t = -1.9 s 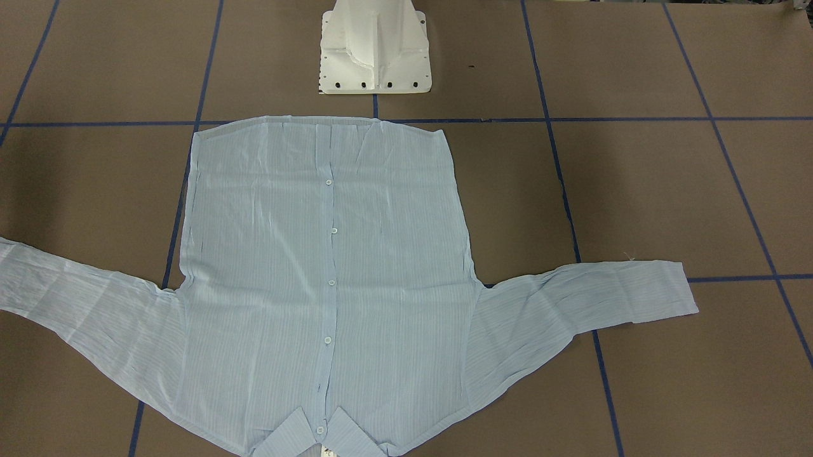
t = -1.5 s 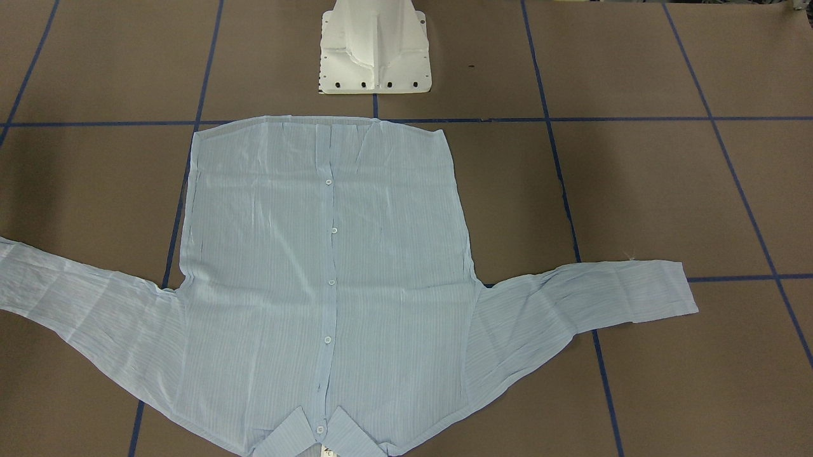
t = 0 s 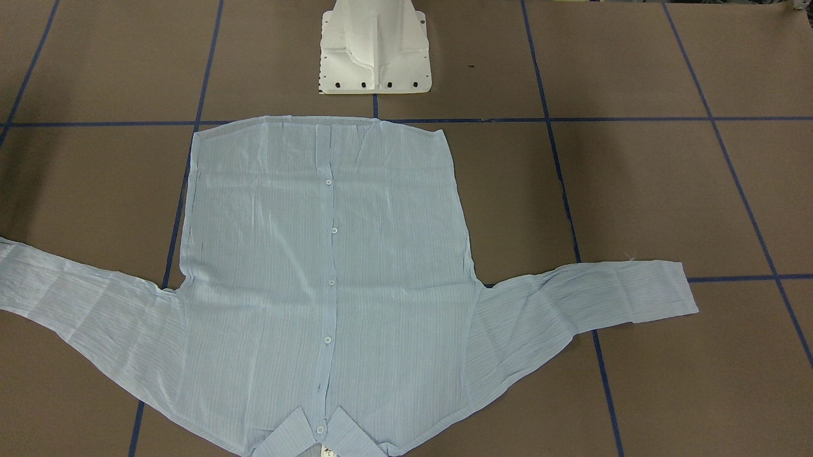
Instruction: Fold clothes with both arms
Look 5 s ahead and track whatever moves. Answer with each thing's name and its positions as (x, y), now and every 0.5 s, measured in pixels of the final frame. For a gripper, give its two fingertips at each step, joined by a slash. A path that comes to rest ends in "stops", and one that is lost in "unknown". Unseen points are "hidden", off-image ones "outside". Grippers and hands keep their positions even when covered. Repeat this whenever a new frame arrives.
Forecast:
light blue button-up shirt: (325, 291) (325, 291) (325, 291) (325, 291) (325, 291) (325, 291) (327, 291) (335, 291) (343, 291) (349, 290) (352, 289)
robot's right gripper: outside outside outside outside outside outside outside (10, 279)/(10, 279) (174, 282)/(174, 282) (345, 291)/(345, 291) (405, 297)/(405, 297)

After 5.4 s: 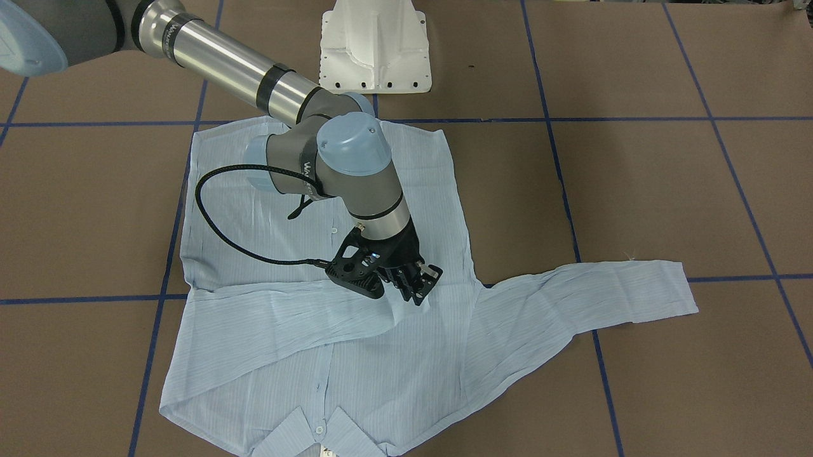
robot's left gripper: outside outside/(774, 155) (780, 218)/(734, 206) (740, 249)/(697, 242) (720, 262)/(679, 257) (698, 270)/(658, 265) (686, 270)/(650, 267) (686, 269)/(652, 266) (686, 268)/(653, 265) (686, 268)/(656, 266) (682, 271)/(664, 270)
robot's right gripper: (417, 300)/(413, 299) (449, 301)/(409, 287) (419, 291)/(377, 276) (343, 283)/(303, 269) (291, 275)/(253, 262) (281, 275)/(244, 262) stops

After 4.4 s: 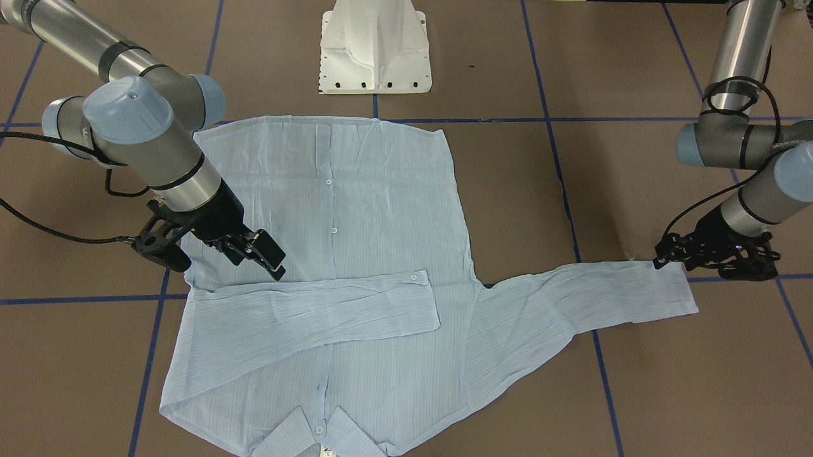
light blue button-up shirt: (354, 288) (354, 288) (354, 288) (354, 288) (345, 288) (337, 288) (332, 286) stops
robot's left gripper: (686, 268)/(655, 265) (684, 270)/(661, 269) (671, 271)/(671, 271) (648, 271)/(647, 271) (556, 271)/(555, 271) (431, 264)/(431, 264) (342, 261)/(341, 261) (311, 254)/(310, 254) (302, 250)/(301, 250) (319, 233)/(281, 234) (383, 198)/(346, 192)
robot's right gripper: (280, 276)/(242, 263) (280, 275)/(243, 262) (280, 275)/(243, 262) (272, 276)/(235, 262) (228, 277)/(189, 266) (201, 281)/(161, 271) (186, 283)/(146, 272) (176, 283)/(136, 273) (173, 283)/(132, 273) (174, 278)/(135, 266) (213, 231)/(178, 220)

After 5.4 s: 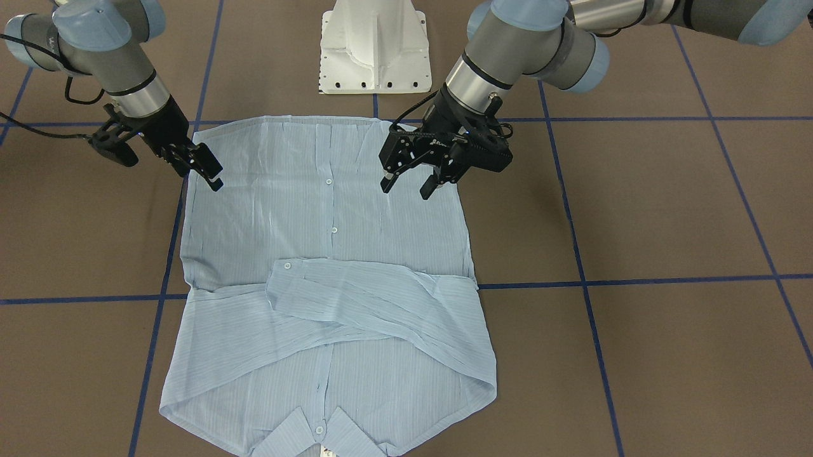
robot's left gripper: (421, 197)/(385, 191) (428, 200)/(392, 194) (429, 202)/(393, 195) (429, 202)/(393, 195) (429, 202)/(393, 195) (430, 202)/(393, 196) (430, 202)/(393, 196) (435, 203)/(400, 198) (461, 187)/(430, 185) (459, 157)/(431, 161) (454, 139)/(428, 144)
robot's right gripper: (218, 188)/(187, 175) (209, 159)/(181, 143) (212, 150)/(185, 134) (214, 149)/(188, 133) (213, 149)/(191, 136) (213, 147)/(196, 136) (208, 144)/(200, 139) (206, 139)/(206, 139) stops

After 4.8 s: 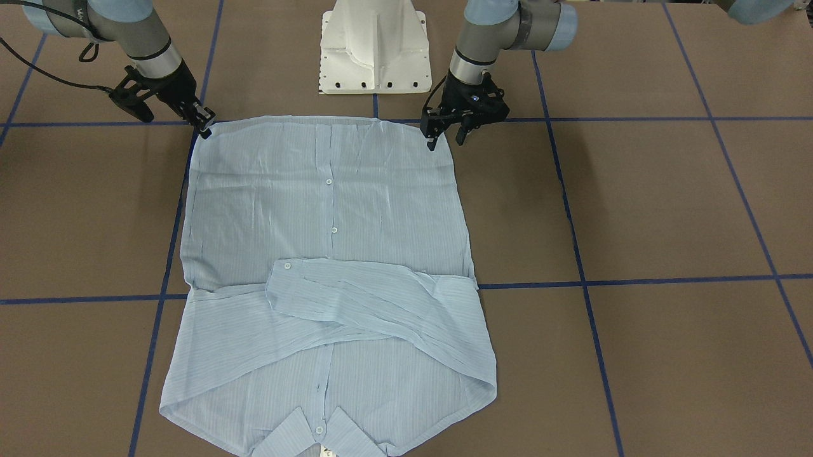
light blue button-up shirt: (328, 284) (328, 284) (328, 284) (328, 284) (328, 283) (328, 278) (330, 263) (331, 273) (332, 285) (333, 300) (333, 320)
robot's left gripper: (457, 145)/(430, 150) (449, 133)/(426, 138) (445, 135)/(430, 138) (446, 138)/(433, 141) (440, 140)/(439, 140) (442, 117)/(442, 117) (445, 78)/(445, 78) (445, 77)/(445, 77) (468, 129)/(468, 129) (485, 208)/(484, 208) (495, 274)/(495, 274)
robot's right gripper: (207, 137)/(207, 137) (207, 137)/(207, 137) (207, 137)/(207, 137) (207, 138)/(207, 138) (208, 137)/(208, 137) (206, 125)/(206, 124) (193, 95)/(192, 95) (179, 96)/(179, 96) (175, 142)/(175, 142) (188, 206)/(188, 206) (174, 272)/(173, 272)

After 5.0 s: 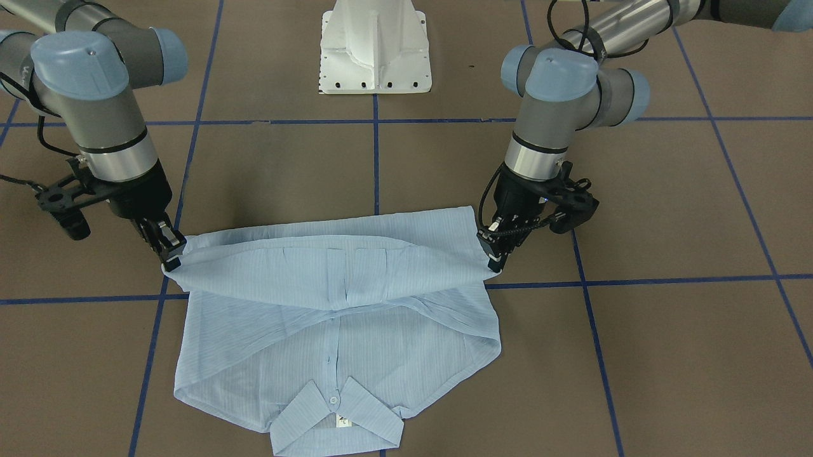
light blue button-up shirt: (333, 320) (333, 322) (333, 325) (333, 327) (335, 328) (337, 330) (340, 331) stops
robot's left gripper: (495, 270)/(495, 270) (495, 320)/(495, 320) (498, 343)/(497, 343) (498, 346)/(498, 346) (501, 348)/(501, 349) (510, 356)/(509, 356) (519, 362)/(518, 363) stops
robot's right gripper: (174, 267)/(174, 267) (174, 326)/(174, 326) (175, 362)/(174, 362) (179, 373)/(179, 373) (185, 374)/(181, 369) (191, 376)/(177, 359) (193, 319)/(176, 303) (210, 275)/(193, 261) (213, 267)/(196, 253) stops

